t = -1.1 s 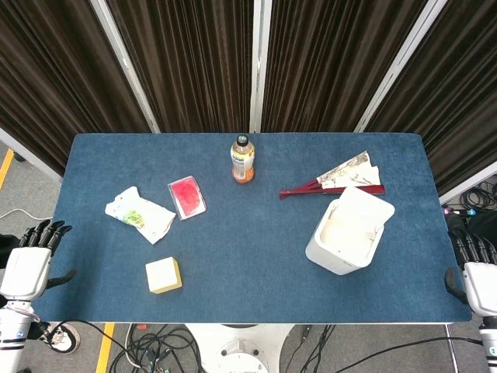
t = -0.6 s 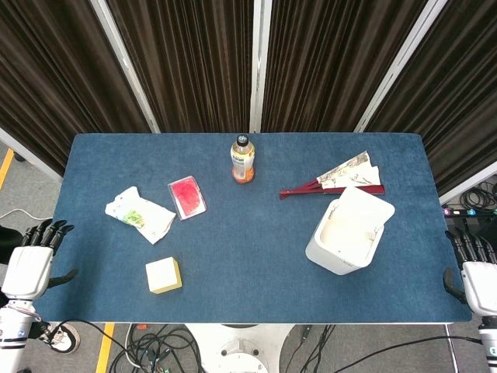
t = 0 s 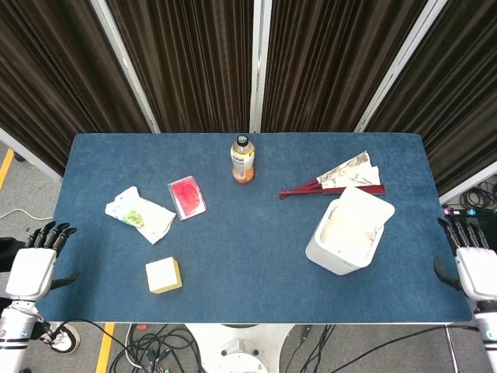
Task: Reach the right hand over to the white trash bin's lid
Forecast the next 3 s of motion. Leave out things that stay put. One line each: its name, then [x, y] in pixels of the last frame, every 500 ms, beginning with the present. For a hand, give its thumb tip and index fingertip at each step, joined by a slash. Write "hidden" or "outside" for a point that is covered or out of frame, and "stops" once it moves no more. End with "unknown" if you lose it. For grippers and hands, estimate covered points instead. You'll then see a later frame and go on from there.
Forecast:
white trash bin with lid: [349, 232] [349, 232] [349, 233] [345, 237] stops
right robot hand: [436, 258]/[438, 219] [395, 249]/[405, 194] [370, 257]/[376, 197] [362, 267]/[364, 209] [353, 284]/[347, 227] [349, 287]/[341, 232] [349, 287]/[341, 232]

